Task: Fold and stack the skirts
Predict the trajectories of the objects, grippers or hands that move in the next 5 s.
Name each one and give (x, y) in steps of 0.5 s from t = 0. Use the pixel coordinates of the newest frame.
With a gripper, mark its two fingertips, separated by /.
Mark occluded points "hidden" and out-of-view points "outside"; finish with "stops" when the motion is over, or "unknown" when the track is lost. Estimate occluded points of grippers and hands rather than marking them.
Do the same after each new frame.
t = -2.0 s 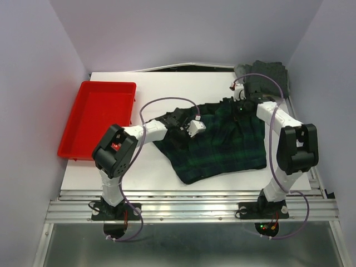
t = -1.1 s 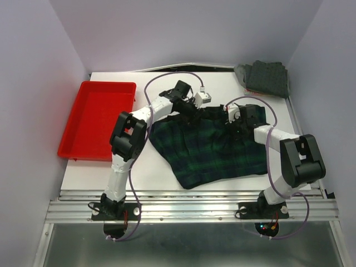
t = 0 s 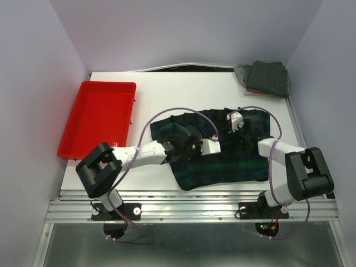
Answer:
robot's left gripper: (197, 144)/(199, 153) (200, 109)/(204, 117) (206, 132)/(205, 141) (209, 134)/(209, 134) (204, 126)/(204, 126) (204, 121)/(204, 127) (208, 137)/(207, 141) (204, 126)/(204, 126) (209, 107)/(209, 107) (201, 91)/(204, 99) (189, 126)/(190, 132)
robot's right gripper: (234, 139)/(234, 139) (234, 138)/(234, 138) (234, 138)/(234, 138) (231, 143)/(240, 135) (238, 145)/(252, 133) (244, 155)/(256, 142) (249, 164)/(253, 158) (250, 163)/(254, 157) (250, 159)/(253, 153) stops

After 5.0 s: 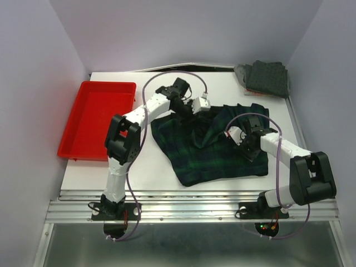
green plaid skirt: (214, 142) (215, 142) (215, 142) (215, 142) (215, 142) (214, 142) (214, 142) (206, 138) (200, 134) stops
robot's left gripper: (190, 121)/(192, 128) (182, 141)/(182, 141) (181, 138)/(181, 138) (179, 132)/(179, 132) (177, 114)/(177, 114) (170, 112)/(180, 124) (162, 109)/(171, 116) (161, 139)/(162, 140) (156, 135)/(157, 137) (149, 89)/(157, 97) (145, 137)/(147, 151)
robot's right gripper: (247, 159)/(251, 153) (229, 117)/(235, 112) (212, 124)/(219, 114) (218, 120)/(218, 120) (230, 107)/(230, 107) (227, 115)/(241, 106) (235, 125)/(244, 120) (239, 139)/(246, 135) (226, 122)/(233, 117) (225, 137)/(236, 128) (253, 156)/(254, 137)

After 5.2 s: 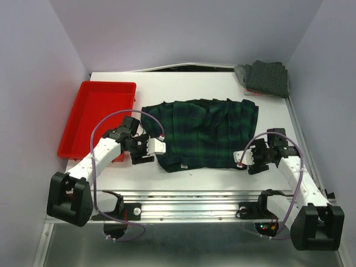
green plaid skirt: (201, 132) (201, 132) (201, 132) (201, 129) (198, 109) (211, 108) (204, 106) (210, 76) (196, 91) (198, 89) (195, 57)
robot's left gripper: (147, 147)/(147, 161) (155, 152)/(153, 168) (166, 153)/(162, 169) (168, 163)/(167, 166) (160, 98)/(160, 98) (182, 85)/(182, 85) (175, 64)/(175, 64) (154, 57)/(154, 57) (154, 58)/(154, 58) (161, 56)/(161, 56) (155, 29)/(155, 29)
robot's right gripper: (253, 163)/(250, 146) (248, 173)/(243, 160) (244, 172)/(240, 159) (239, 164)/(239, 163) (248, 107)/(248, 107) (258, 60)/(258, 60) (243, 61)/(243, 61) (253, 47)/(253, 47) (254, 43)/(254, 43) (241, 45)/(241, 45) (240, 20)/(240, 20)

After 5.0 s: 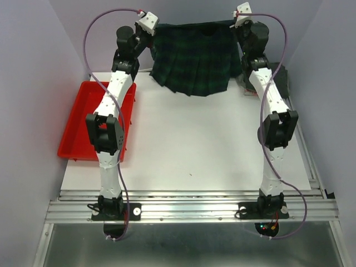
green plaid skirt: (195, 57) (191, 85) (192, 75) (191, 68) (190, 62) (188, 56) (187, 85) (191, 100) (195, 113) stops
robot's left gripper: (156, 28)/(156, 28) (155, 87)/(155, 87) (153, 60)/(153, 60) (149, 39)/(149, 39) (155, 28)/(155, 28) (153, 42)/(153, 42) (155, 92)/(155, 92) (163, 121)/(163, 122) (166, 132)/(165, 143) (169, 127)/(170, 132) (169, 141)/(169, 145)
robot's right gripper: (241, 19)/(241, 19) (230, 78)/(230, 78) (239, 44)/(239, 44) (251, 15)/(251, 15) (239, 16)/(239, 16) (233, 36)/(233, 36) (227, 85)/(227, 85) (233, 108)/(233, 108) (238, 140)/(242, 125) (231, 130)/(233, 128) (237, 134)/(239, 133)

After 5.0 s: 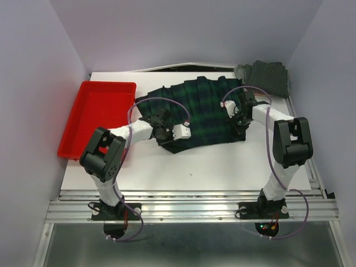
green plaid skirt: (196, 114) (196, 122) (196, 129) (196, 133) (196, 133) (196, 133) (196, 133) (195, 132) (195, 129) (192, 131) (187, 137)
robot's left gripper: (168, 140)/(168, 143) (207, 177)/(205, 181) (207, 138)/(208, 147) (158, 148)/(160, 157) (154, 154)/(154, 163) (154, 157)/(153, 168) (159, 164)/(156, 177) (160, 162)/(158, 174) (160, 159)/(160, 159) (152, 146)/(152, 146) (155, 121)/(155, 121)
robot's right gripper: (236, 134)/(238, 133) (244, 127)/(246, 126) (229, 110)/(237, 105) (222, 130)/(227, 120) (225, 177)/(225, 171) (226, 177)/(226, 165) (223, 189)/(220, 173) (221, 173)/(221, 171) (216, 164)/(216, 164) (213, 167)/(213, 167) (210, 171)/(210, 171)

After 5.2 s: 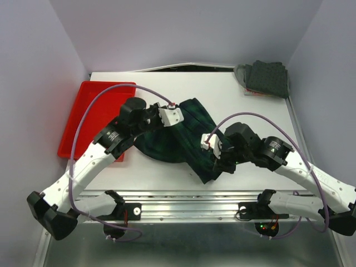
green plaid skirt: (184, 140) (188, 135) (192, 132) (194, 132) (196, 132) (195, 131) (197, 132) stops
robot's left gripper: (166, 111)/(166, 111) (175, 96)/(175, 96) (190, 93)/(190, 93) (201, 101)/(201, 101) (195, 76)/(201, 87) (176, 116)/(181, 123) (174, 118)/(176, 121) (176, 111)/(179, 115) (190, 145)/(194, 159) (199, 151)/(202, 164) (203, 154)/(205, 162)
robot's right gripper: (213, 168)/(213, 168) (222, 147)/(222, 147) (228, 149)/(228, 149) (229, 154)/(229, 154) (228, 144)/(232, 143) (228, 137)/(235, 138) (224, 152)/(228, 154) (220, 145)/(225, 150) (231, 143)/(237, 146) (231, 151)/(236, 155) (230, 153)/(232, 155)

